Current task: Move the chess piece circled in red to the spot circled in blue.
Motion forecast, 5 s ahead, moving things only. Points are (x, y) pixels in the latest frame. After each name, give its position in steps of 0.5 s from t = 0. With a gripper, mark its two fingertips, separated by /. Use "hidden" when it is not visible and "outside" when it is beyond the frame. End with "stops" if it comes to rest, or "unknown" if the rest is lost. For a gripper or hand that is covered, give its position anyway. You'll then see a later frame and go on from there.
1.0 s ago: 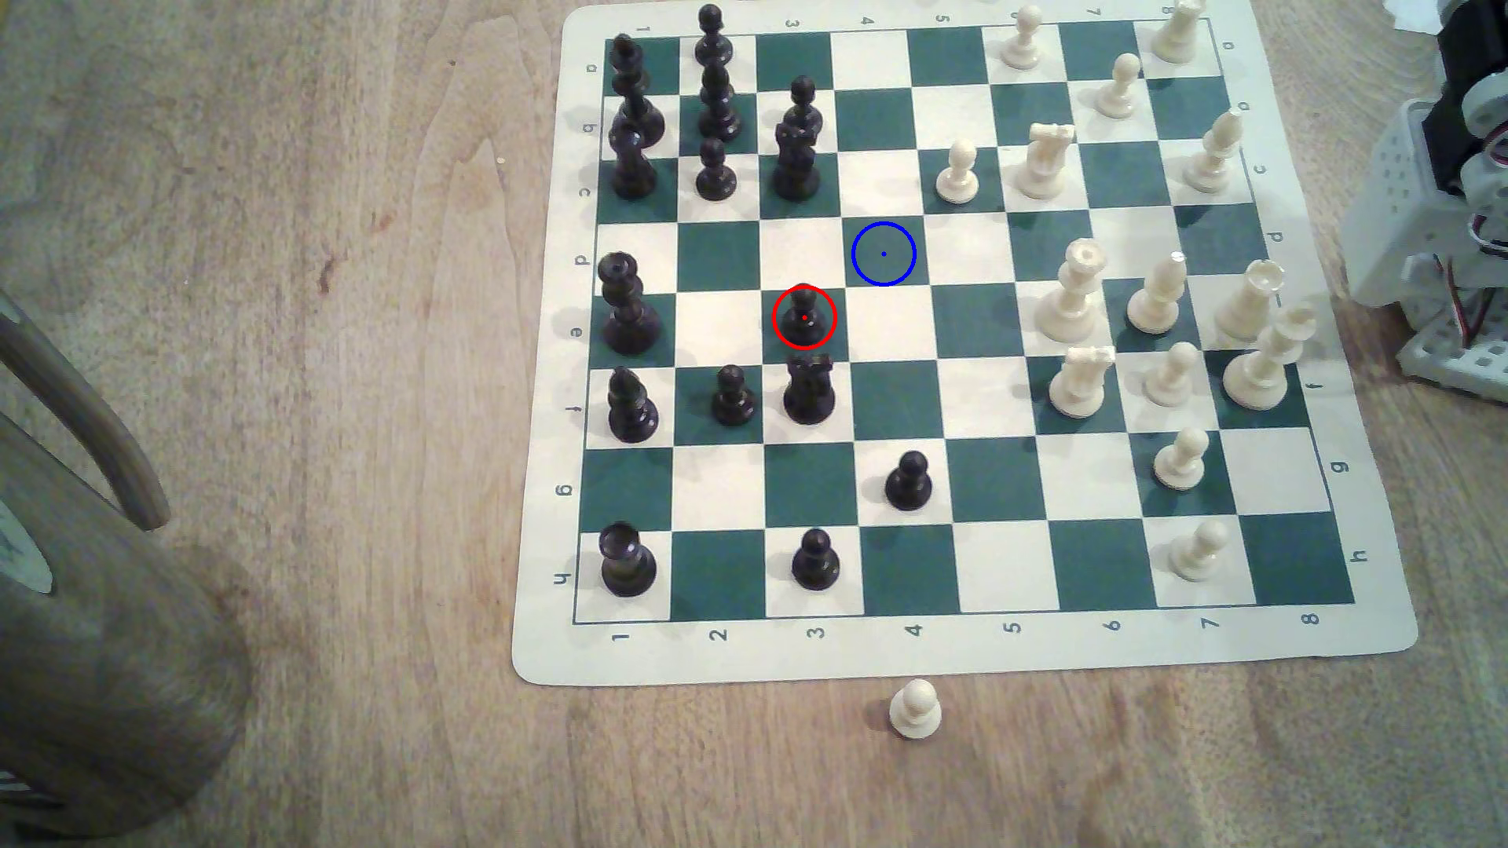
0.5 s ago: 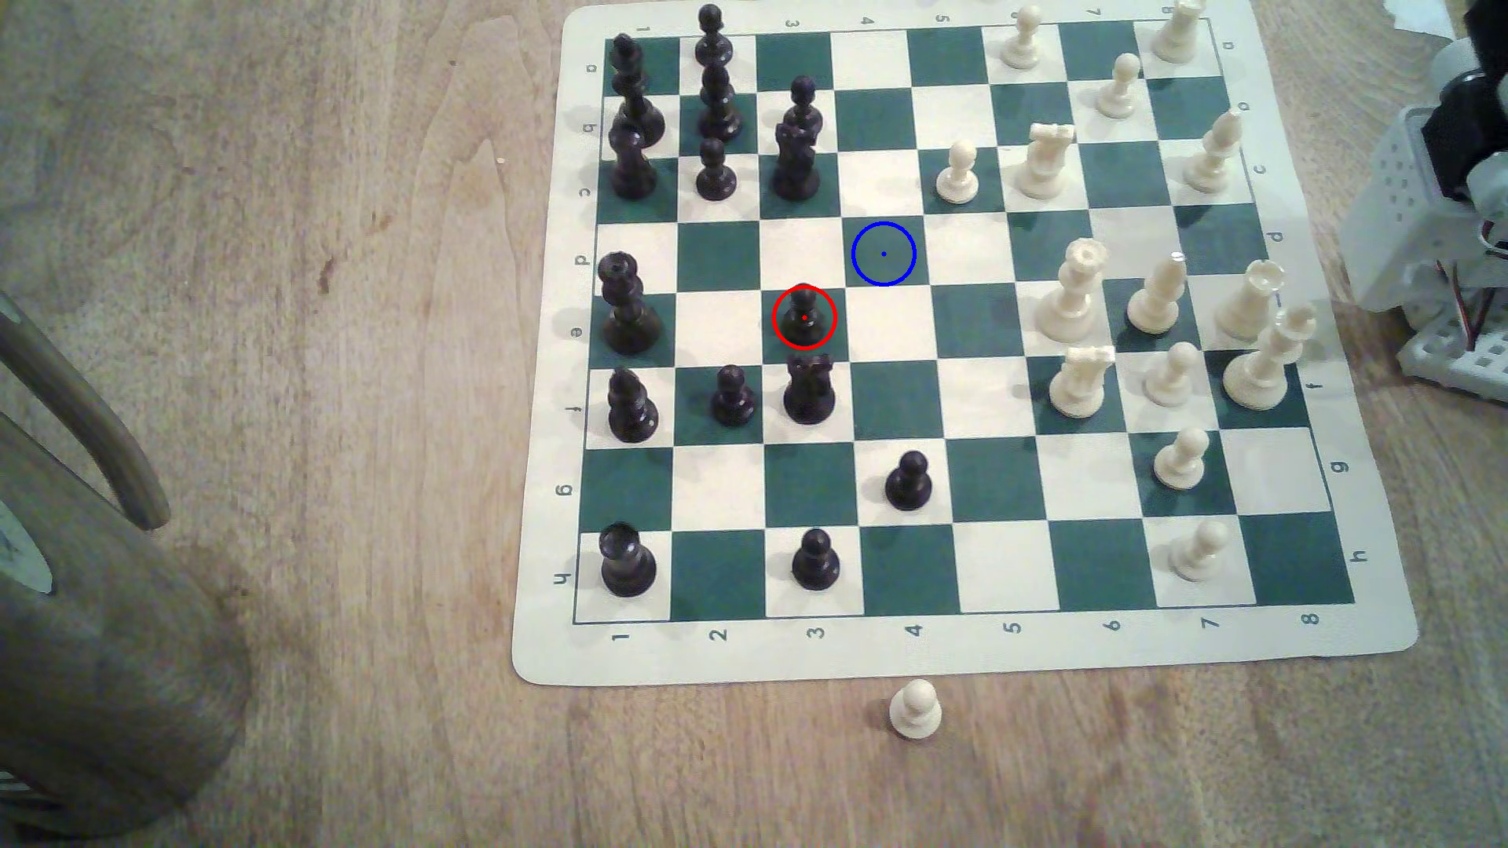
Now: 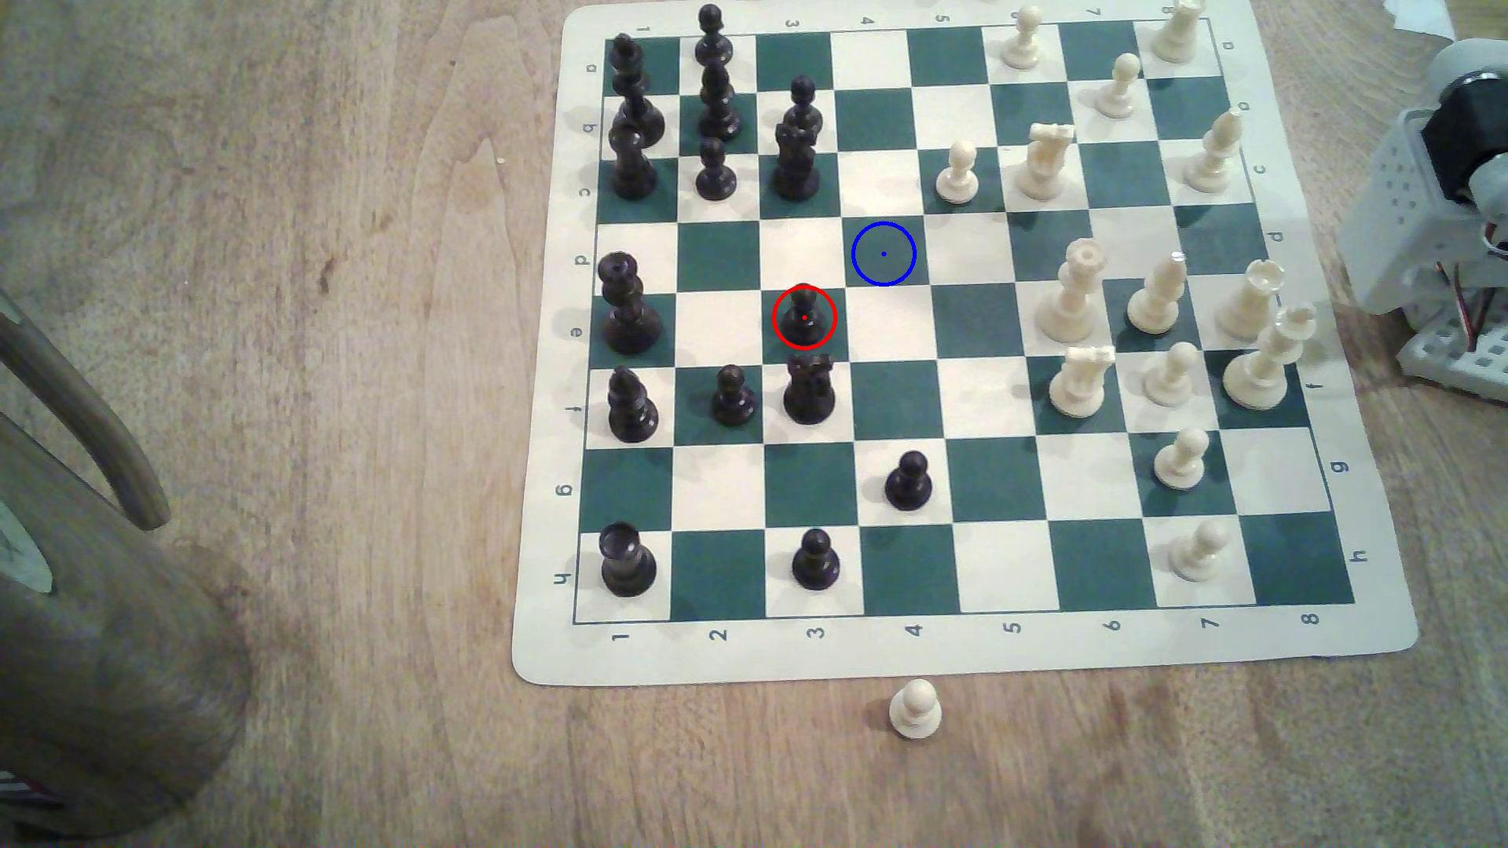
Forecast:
white gripper with red tips: outside outside (947, 33)/(928, 5) (815, 155)/(827, 92) (792, 250)/(803, 186) (796, 302)/(806, 231) (798, 319)/(807, 251) (800, 337)/(808, 272) (791, 338)/(803, 280) stops

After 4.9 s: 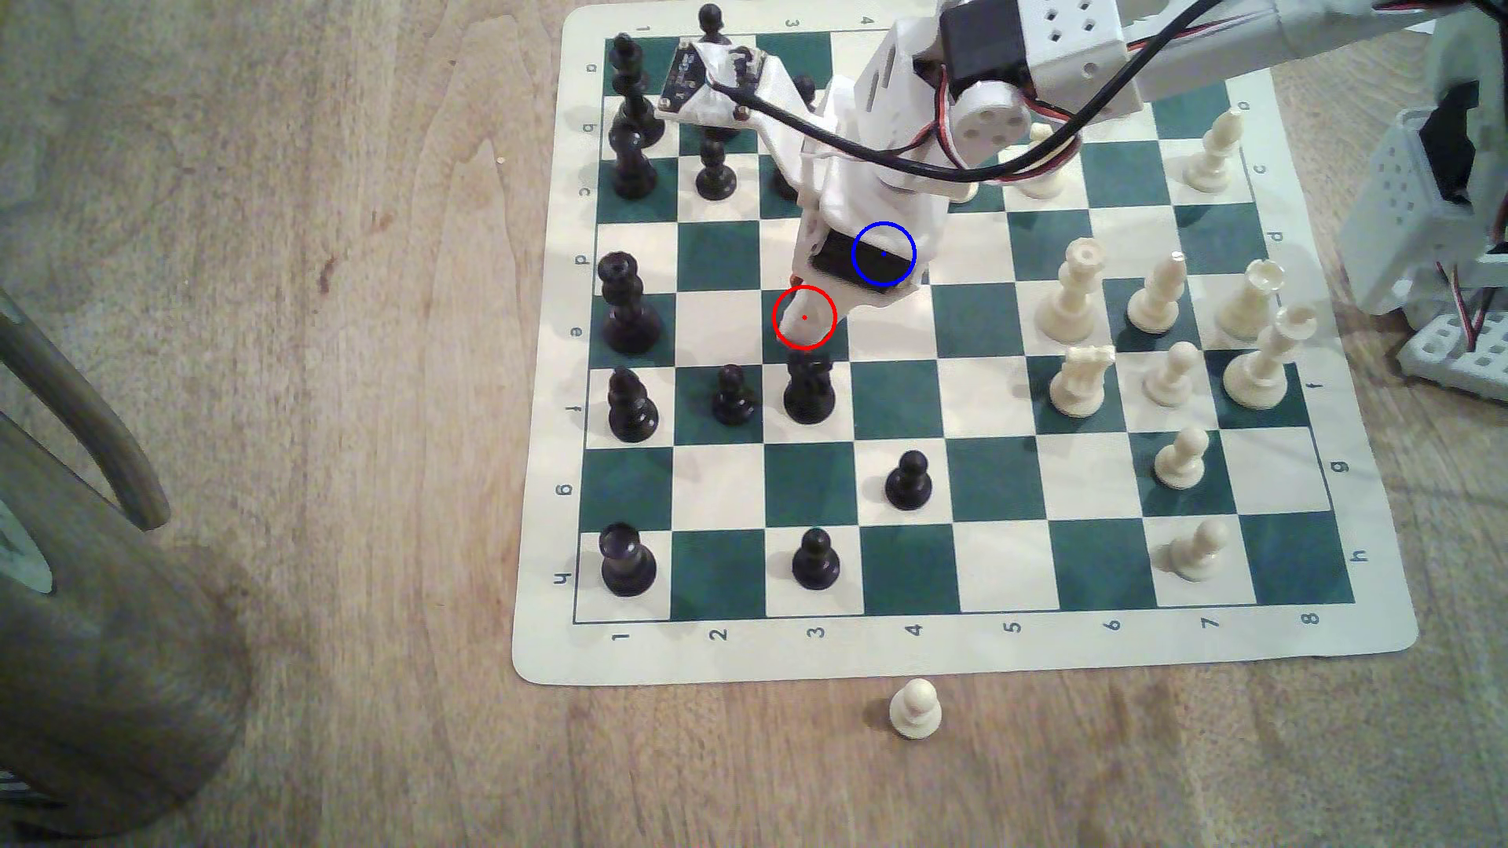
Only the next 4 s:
black pawn: (803, 316) (805, 306) (819, 230) (860, 166) (886, 231) (886, 238) stops
white gripper with red tips: (789, 337)/(796, 285) (794, 315)/(801, 277) (811, 234)/(816, 207) (851, 172)/(858, 149) (877, 228)/(884, 210) (877, 236)/(886, 217) (874, 254)/(884, 228) (902, 254)/(908, 202) (924, 254)/(928, 181)

